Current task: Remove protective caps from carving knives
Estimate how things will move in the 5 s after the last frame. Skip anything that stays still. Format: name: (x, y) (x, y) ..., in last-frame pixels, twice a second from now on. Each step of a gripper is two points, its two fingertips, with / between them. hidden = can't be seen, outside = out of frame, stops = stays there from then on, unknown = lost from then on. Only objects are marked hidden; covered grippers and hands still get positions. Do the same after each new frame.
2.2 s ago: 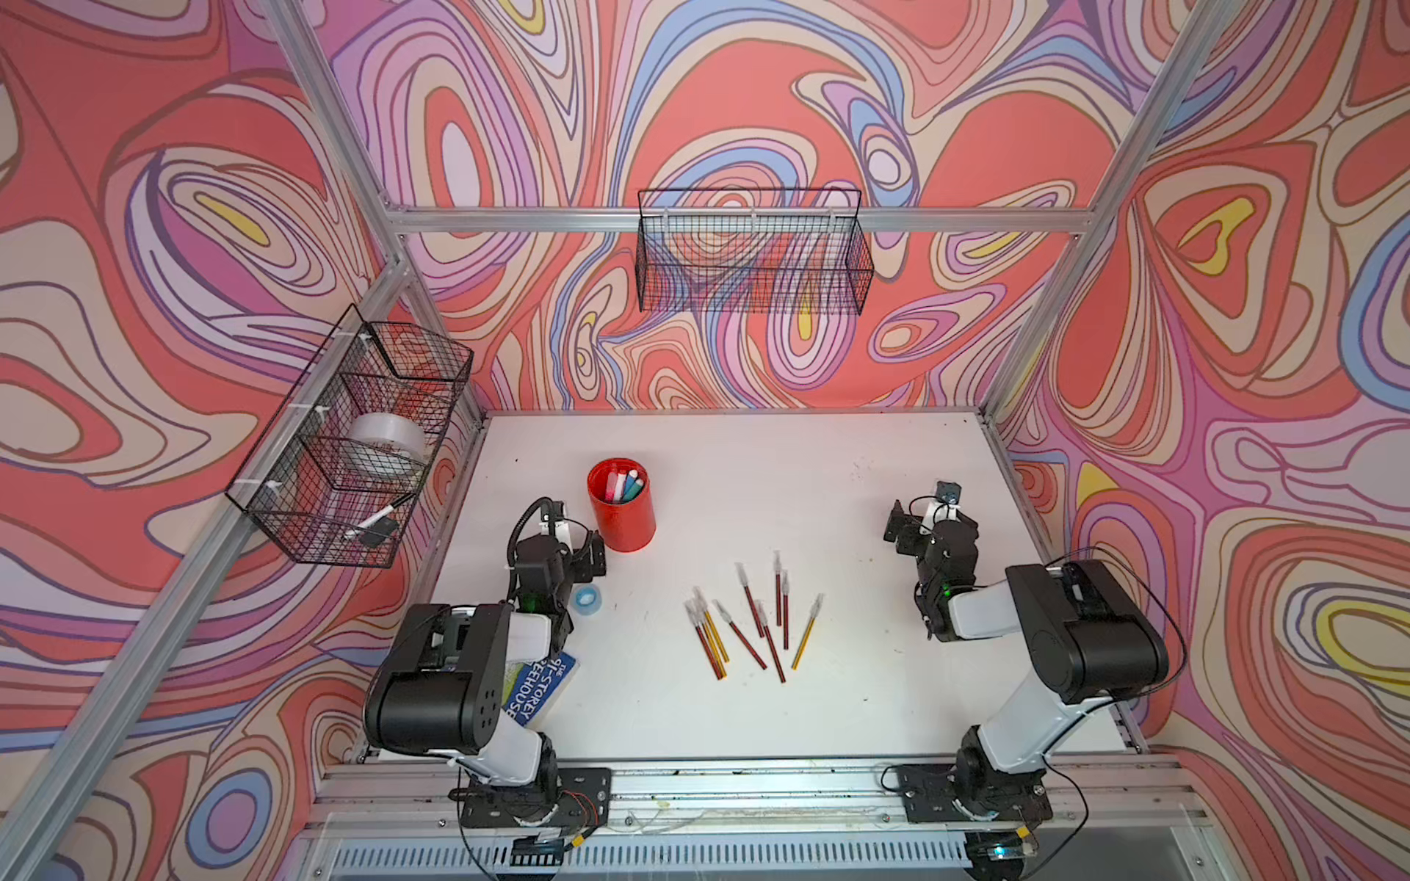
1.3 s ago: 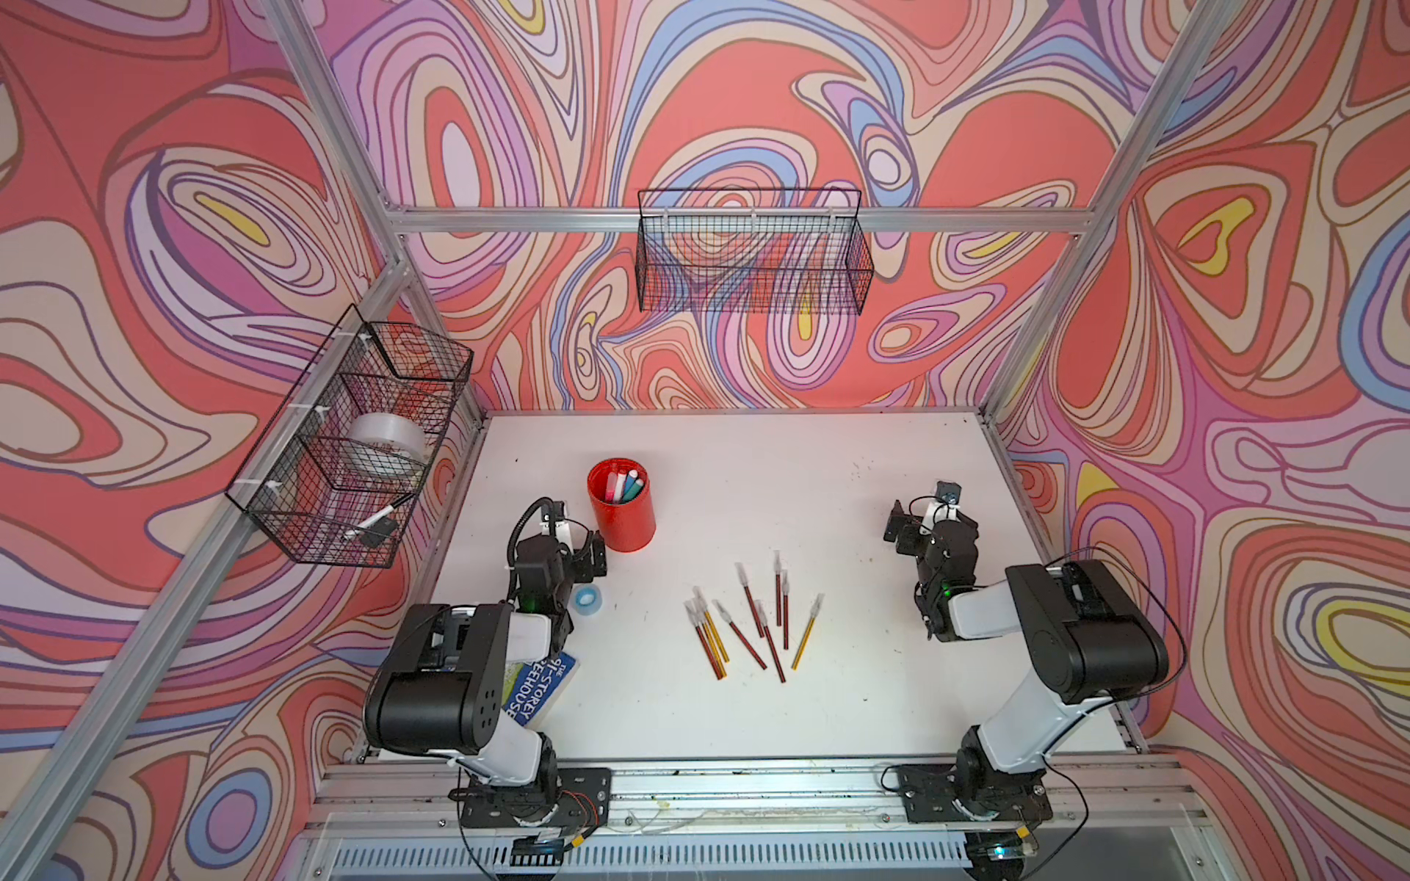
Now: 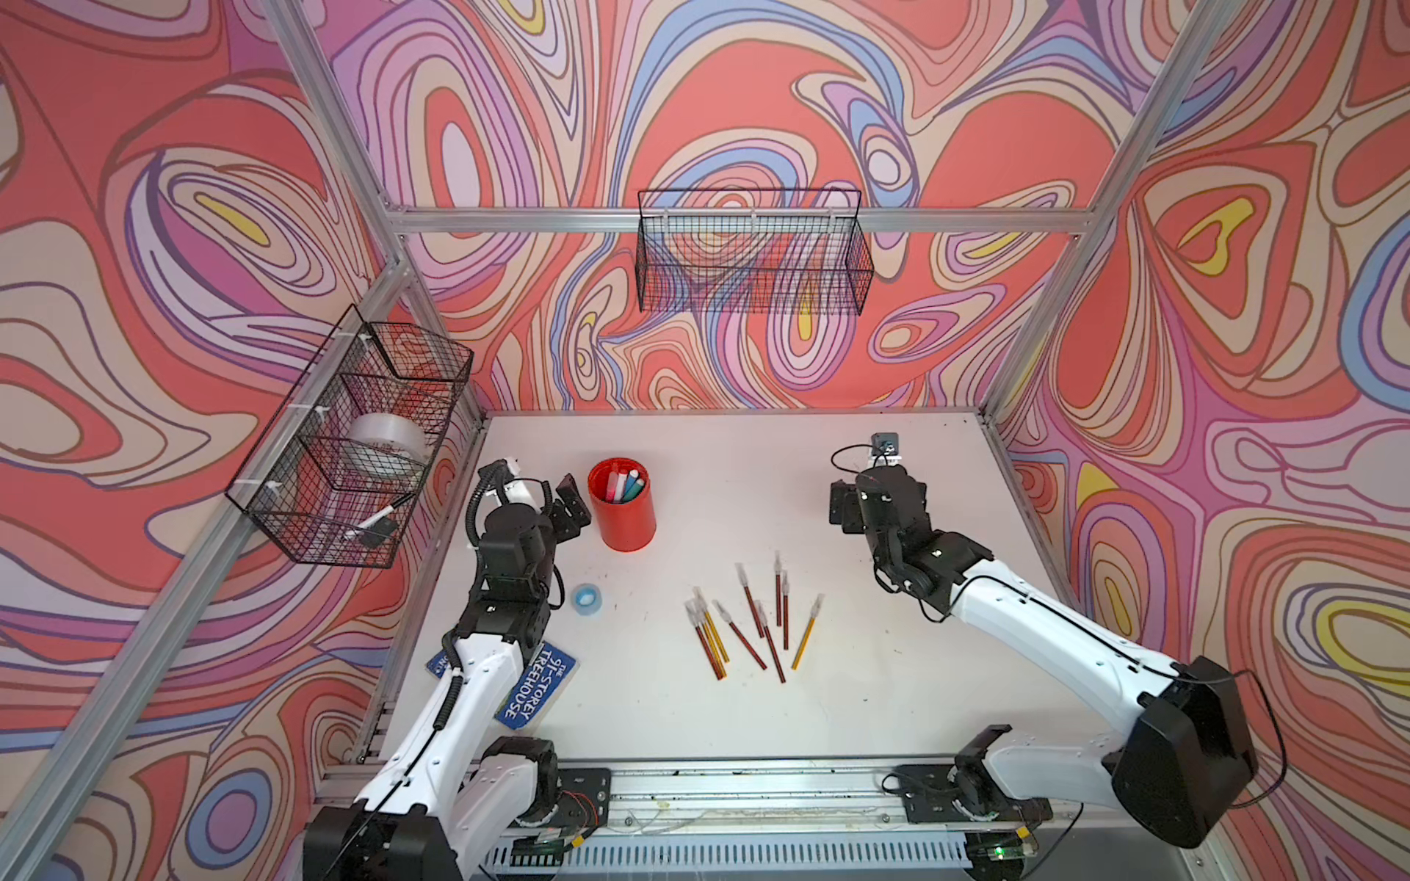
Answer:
gold carving knife: (806, 634) (806, 634) (806, 634) (804, 634) (799, 633) (798, 632) (806, 632) (814, 624) (810, 598) hidden hidden
robot's left gripper: (523, 495)/(571, 477) (619, 519)/(666, 515) (675, 566)/(720, 572) (705, 572)/(749, 580) (706, 565)/(750, 573) (700, 563)/(744, 571) (694, 567)/(738, 574) (703, 561)/(747, 570) (723, 571)/(767, 580) (760, 586)/(803, 595) (786, 573)/(815, 578)
robot's right gripper: (839, 485)/(894, 484) (819, 556)/(828, 556) (796, 606)/(821, 608) (788, 614)/(818, 618) (783, 607)/(812, 609) (787, 606)/(813, 609) (804, 602)/(813, 602) (804, 596)/(810, 596) (804, 567)/(810, 568) (788, 530)/(792, 531) (779, 526)/(783, 527)

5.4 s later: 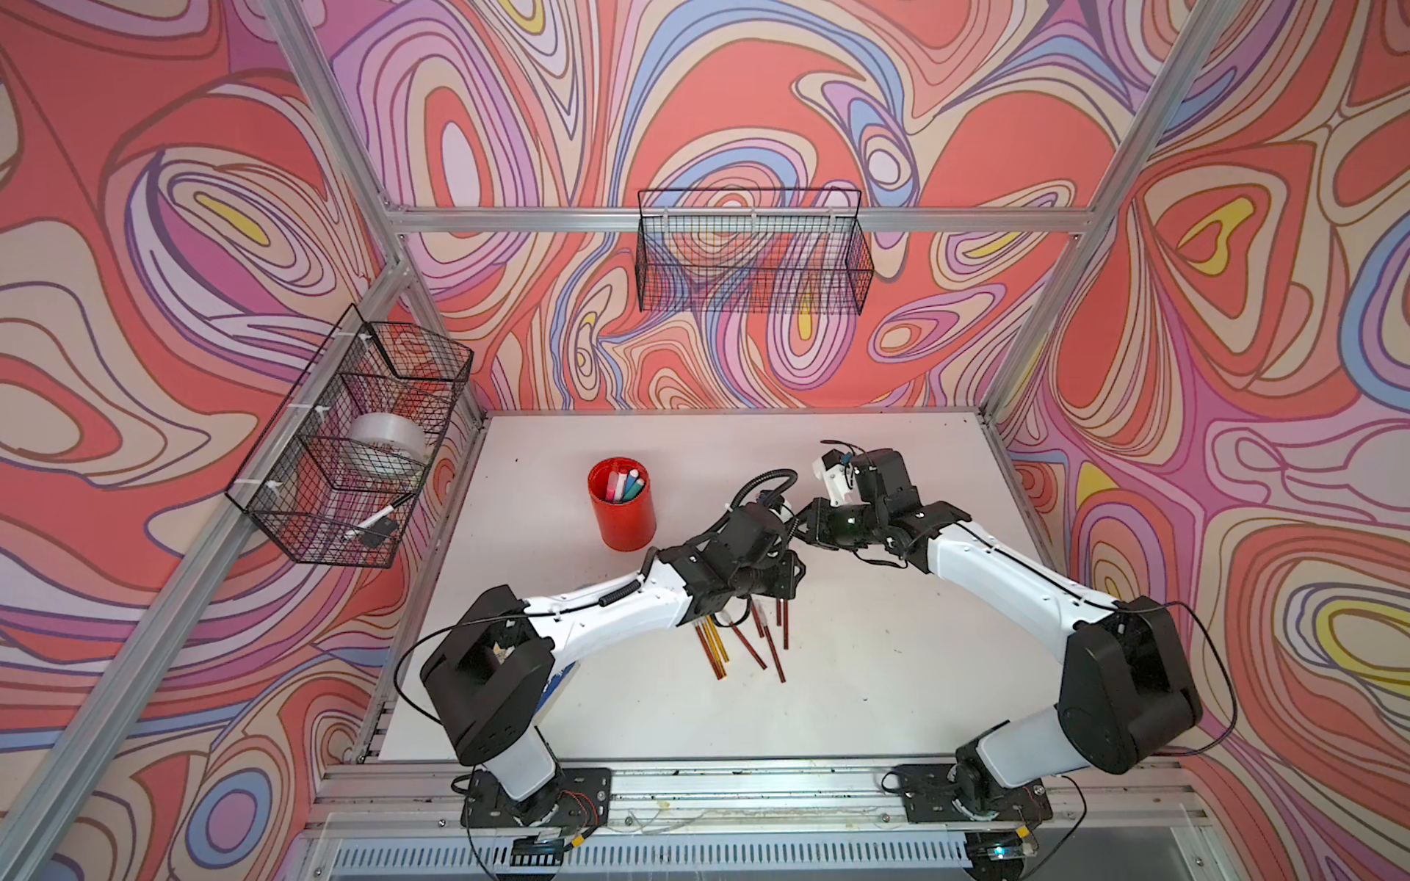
gold carving knife: hidden hidden hidden hidden hidden (758, 581) (716, 537) (701, 531) stops
robot's left gripper: (791, 568)/(805, 570) (779, 559)/(802, 562) (774, 565)/(787, 567) (781, 561)/(783, 561) (782, 563)/(784, 563) (763, 565)/(766, 565) (725, 515)/(728, 514) (700, 529)/(702, 529) (692, 530)/(694, 530) stops
robot's right gripper: (785, 527)/(789, 528) (786, 527)/(791, 528) (782, 529)/(785, 530) (781, 526)/(785, 528) (784, 494)/(789, 496) (814, 473)/(819, 474) (891, 576)/(897, 577) (887, 583)/(895, 584) (880, 584)/(898, 586) (878, 582)/(900, 586) (879, 572)/(902, 576)

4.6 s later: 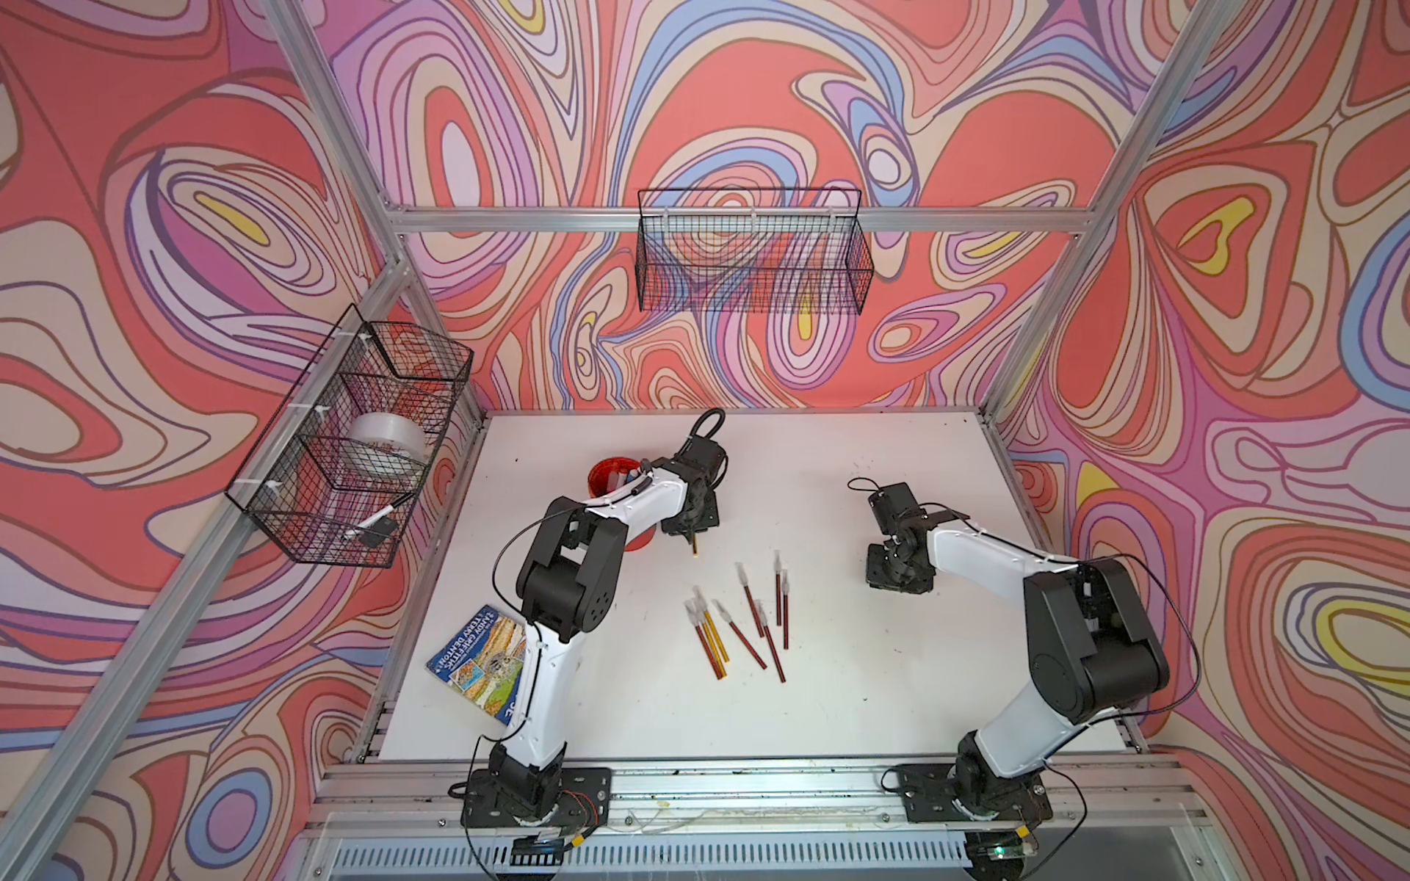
red carving knife: (743, 639) (743, 639) (743, 639) (742, 639) (737, 641) (734, 643) (739, 642) (740, 640) (744, 612) (757, 559) (770, 533)
translucent protective cap: (720, 608) (720, 608) (720, 608) (720, 608) hidden hidden hidden hidden hidden hidden (765, 504)
robot's left gripper: (690, 525)/(697, 524) (684, 523)/(696, 521) (672, 520)/(688, 516) (619, 547)/(644, 539) (582, 577)/(621, 562) (580, 585)/(620, 568) (582, 585)/(623, 568) (581, 585)/(622, 568) (582, 584)/(624, 567) (639, 542)/(677, 530) (745, 533)/(772, 532)
robot's right gripper: (878, 580)/(900, 583) (880, 570)/(903, 574) (793, 582)/(805, 578) (737, 619)/(749, 611) (724, 625)/(734, 618) (723, 619)/(735, 611) (726, 634)/(737, 626) (728, 631)/(733, 628) (728, 628)/(730, 626) (748, 536)/(751, 536) (767, 510)/(770, 511)

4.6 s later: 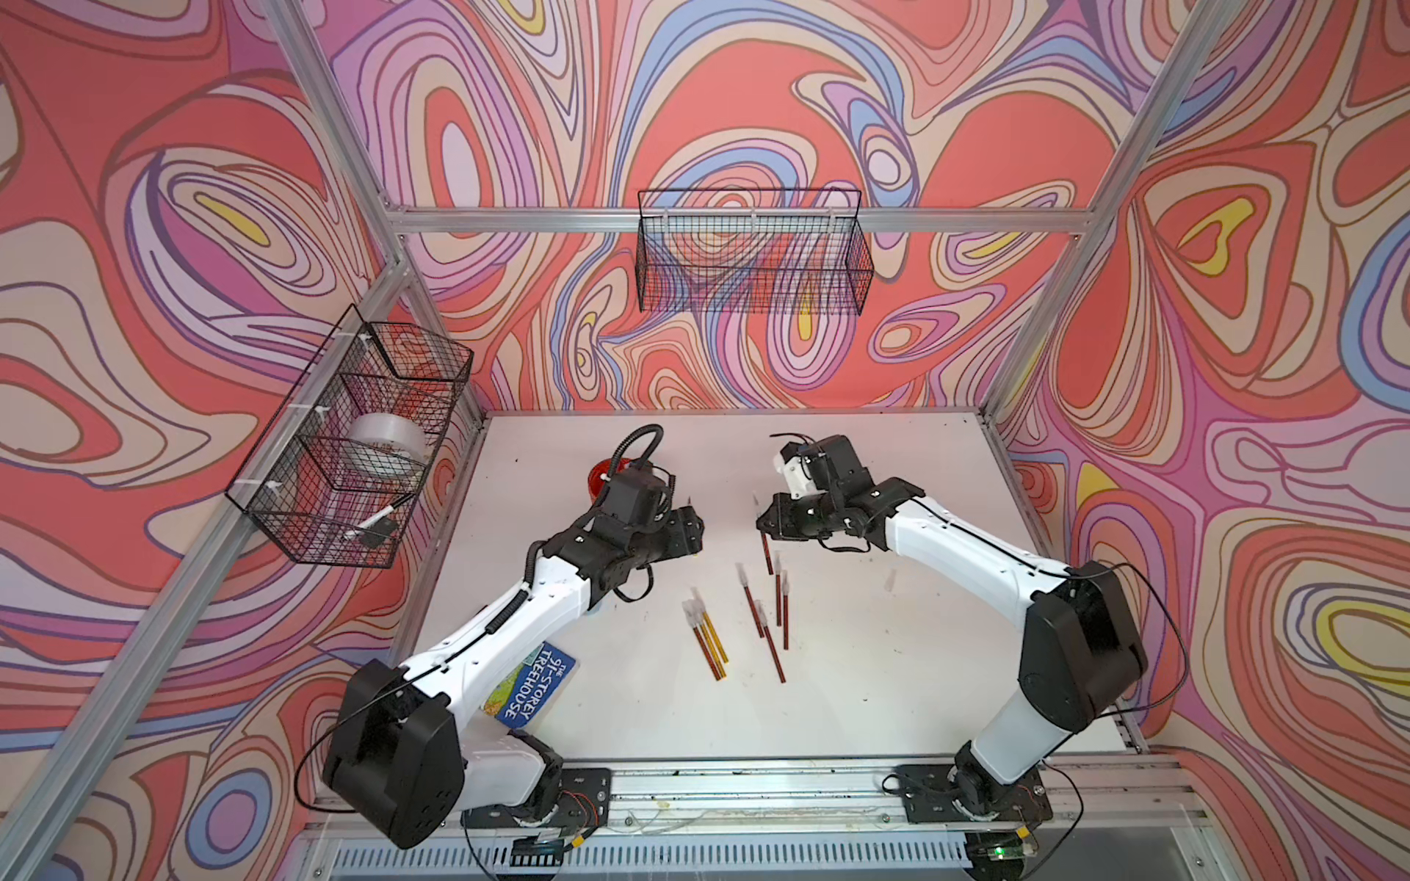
red carving knife: (765, 544) (771, 531) (773, 531) (772, 532) (770, 531) (769, 529) (767, 527) (763, 530) (758, 535) (744, 525) (731, 518)
translucent protective cap: (758, 511) (767, 502) (768, 502) (769, 502) (769, 501) (769, 498) (767, 474) hidden hidden hidden hidden
robot's left gripper: (666, 534)/(704, 525) (755, 529)/(777, 528) (769, 526)/(786, 524) (767, 535)/(787, 534) (774, 530)/(781, 529) (775, 529)/(778, 529) (773, 529)/(776, 529) (771, 533)/(773, 533) (760, 549)/(763, 549) (749, 530)/(752, 530) (737, 520)/(740, 519)
robot's right gripper: (758, 525)/(761, 525) (765, 509)/(767, 510) (766, 511)/(768, 511) (765, 505)/(767, 506) (766, 505)/(768, 506) (762, 500)/(774, 506) (763, 467)/(770, 470) (767, 466)/(770, 467) (796, 411)/(799, 412) (849, 526)/(853, 527) (890, 567)/(894, 569)

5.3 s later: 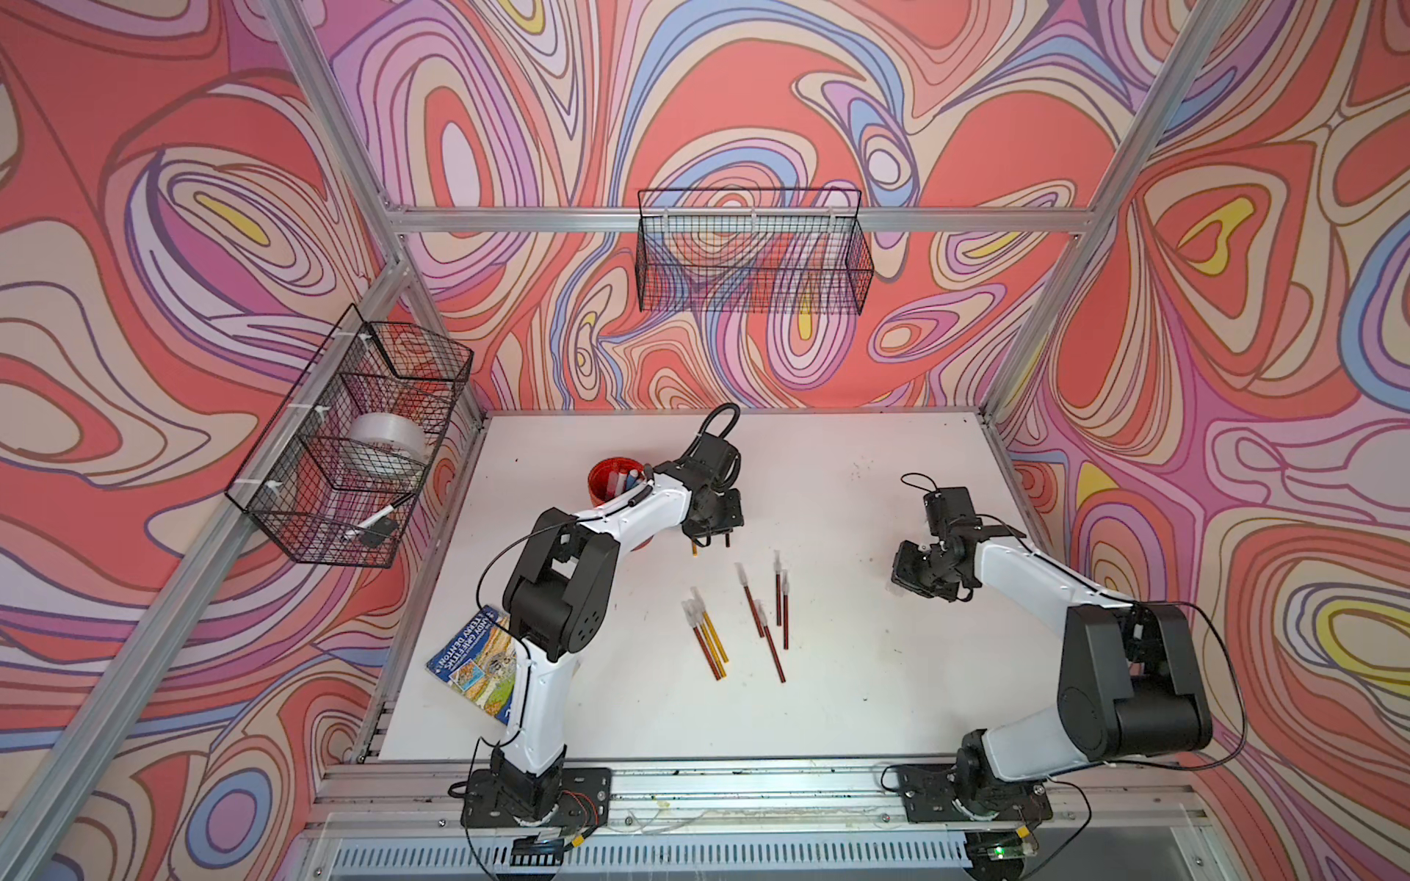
robot's left gripper: (729, 525)/(732, 524) (728, 526)/(731, 526) (725, 529)/(728, 528) (711, 531)/(723, 529) (709, 531)/(723, 528) (696, 504)/(718, 499) (636, 563)/(663, 555) (601, 580)/(631, 568) (581, 589)/(614, 575) stops
robot's right gripper: (899, 581)/(903, 583) (897, 583)/(907, 587) (896, 581)/(906, 585) (894, 579)/(905, 584) (893, 578)/(905, 584) (846, 560)/(859, 562) (760, 588)/(773, 584) (719, 600)/(732, 596) (693, 607)/(706, 602) stops

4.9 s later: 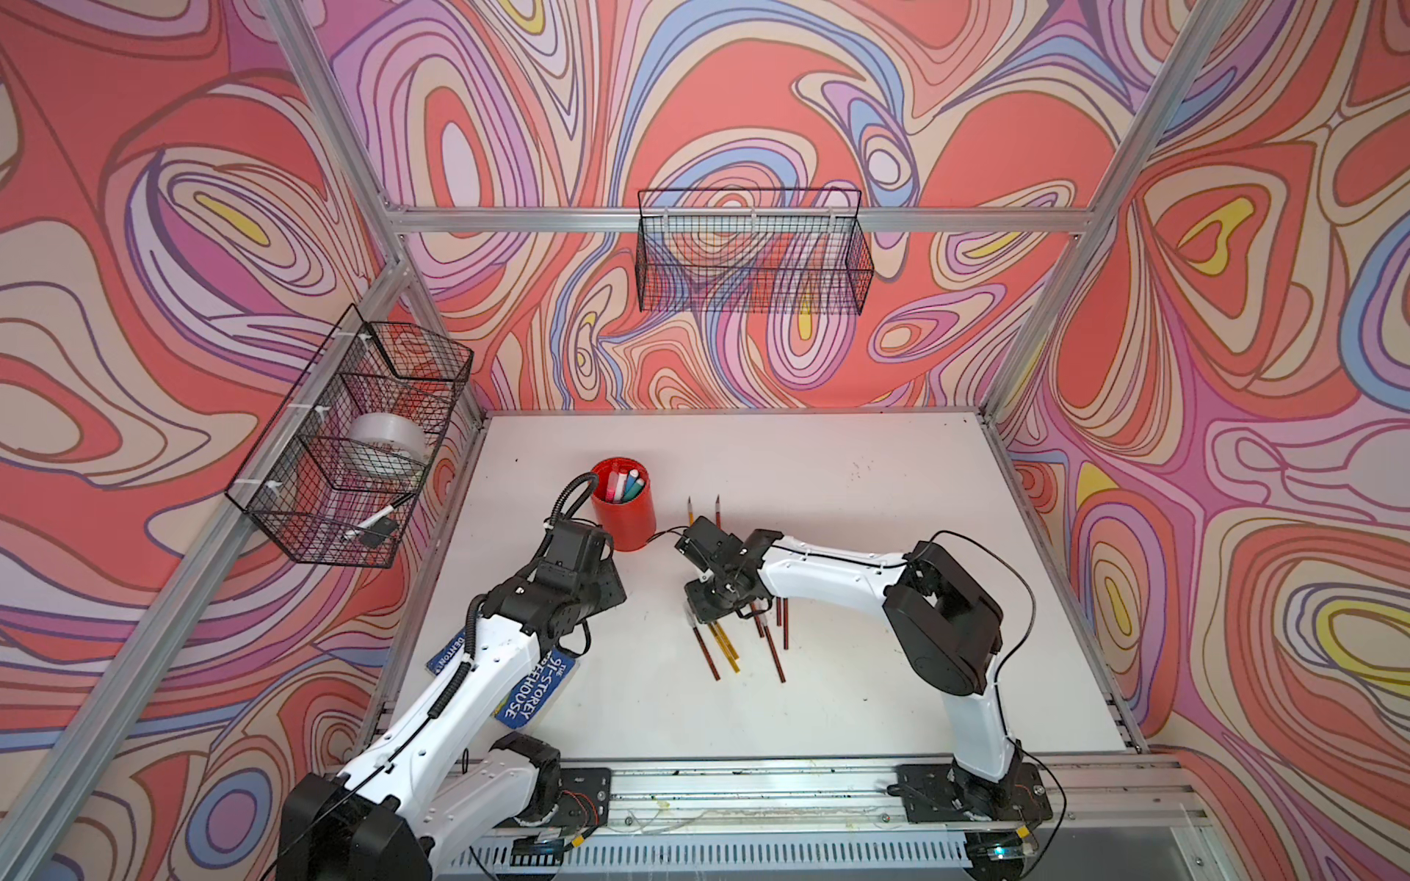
gold carving knife: (720, 628) (720, 628) (720, 628) (720, 625) (720, 616) (745, 557) (739, 543) (736, 537) stops
translucent protective cap: hidden hidden hidden hidden hidden (745, 513) (731, 506) (732, 502) (733, 500) (731, 497) (730, 486)
robot's left gripper: (581, 592)/(614, 579) (582, 593)/(615, 579) (586, 590)/(618, 577) (587, 587)/(619, 574) (601, 577)/(631, 565) (651, 561)/(678, 555) (722, 545)/(746, 544) (741, 534)/(755, 533) stops
robot's right gripper: (697, 610)/(711, 604) (706, 606)/(717, 602) (708, 614)/(719, 609) (706, 611)/(710, 610) (705, 604)/(709, 603) (737, 528)/(740, 529) (730, 514)/(732, 515) (733, 512)/(736, 513) (734, 506)/(736, 506) (731, 506)/(743, 509) (729, 481)/(739, 484)

